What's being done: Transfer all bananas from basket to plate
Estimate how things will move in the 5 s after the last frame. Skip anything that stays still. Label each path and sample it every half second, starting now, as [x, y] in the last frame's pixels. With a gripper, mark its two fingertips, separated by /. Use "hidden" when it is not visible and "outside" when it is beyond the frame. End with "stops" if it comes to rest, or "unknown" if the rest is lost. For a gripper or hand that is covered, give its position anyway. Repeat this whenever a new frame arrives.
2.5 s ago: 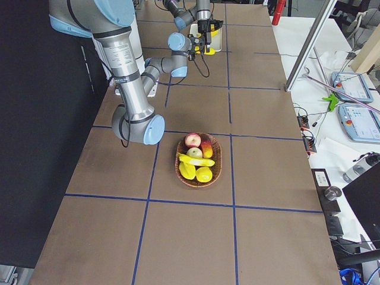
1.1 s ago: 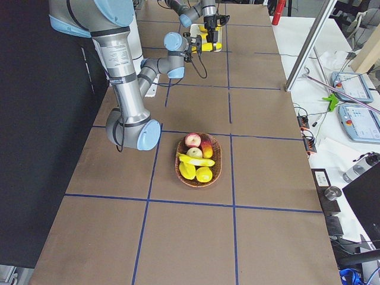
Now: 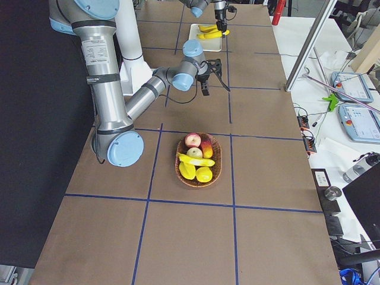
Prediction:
yellow banana: [197, 160] [197, 160] [197, 160] [197, 160] [197, 160] [197, 160] [197, 160] [197, 160] [199, 158] [206, 150] [217, 140]
yellow banana: [216, 34] [213, 38] [209, 41] stops
robot's left gripper: [222, 37]/[223, 38] [214, 37]/[216, 39] stops
robot's right gripper: [206, 80]/[207, 94] [214, 91]/[216, 105] [216, 94]/[217, 108] [210, 119]/[212, 133] [201, 138]/[201, 154] [198, 143]/[193, 159] [198, 149]/[192, 165] [195, 148]/[189, 164] [192, 150]/[187, 162] [191, 148]/[188, 156] [204, 136]/[202, 143]

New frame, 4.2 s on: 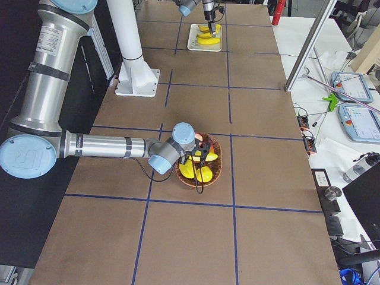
yellow banana: [200, 157] [211, 146] [220, 127] [223, 91] [224, 67] [219, 63] [215, 59] [216, 57] [217, 55] [219, 53] [214, 41]
robot's left gripper: [212, 35]/[214, 38] [212, 35]/[215, 38] [214, 38]/[216, 40] [215, 44]/[219, 44] [215, 48]/[221, 46] [217, 53]/[224, 51] [216, 58]/[222, 57] [216, 60]/[219, 59] [218, 59]/[220, 58] [222, 53]/[225, 54] [216, 43]/[218, 44]
robot's right gripper: [190, 151]/[187, 159] [194, 146]/[192, 154] [214, 120]/[212, 128] [221, 82]/[221, 88] [212, 65]/[213, 71] [206, 60]/[206, 66] [205, 60]/[206, 65] [205, 59]/[205, 65] [203, 54]/[205, 67] [202, 52]/[204, 66] [214, 73]/[217, 84]

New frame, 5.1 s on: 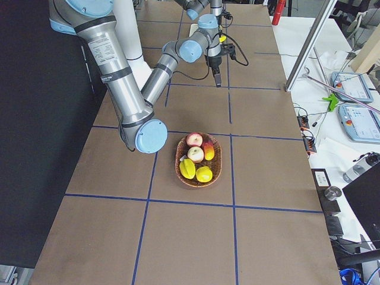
yellow banana: [214, 39] [210, 33] stops
robot's left gripper: [215, 42]/[217, 44] [210, 41]/[212, 42] [210, 40]/[212, 42] [210, 35]/[214, 40] [215, 21]/[215, 26] [217, 0]/[216, 6] outside stops
robot's right gripper: [216, 75]/[218, 86] [224, 91]/[228, 102] [226, 92]/[230, 104] [223, 97]/[227, 109] [226, 114]/[230, 126] [232, 137]/[238, 154] [228, 159]/[233, 178] [227, 178]/[230, 199] [221, 193]/[223, 215] [214, 185]/[213, 208] [206, 172]/[203, 194]

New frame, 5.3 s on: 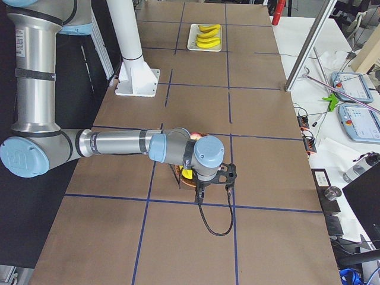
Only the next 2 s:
robot's right gripper: [202, 175]/[199, 197] [199, 180]/[197, 201] stops

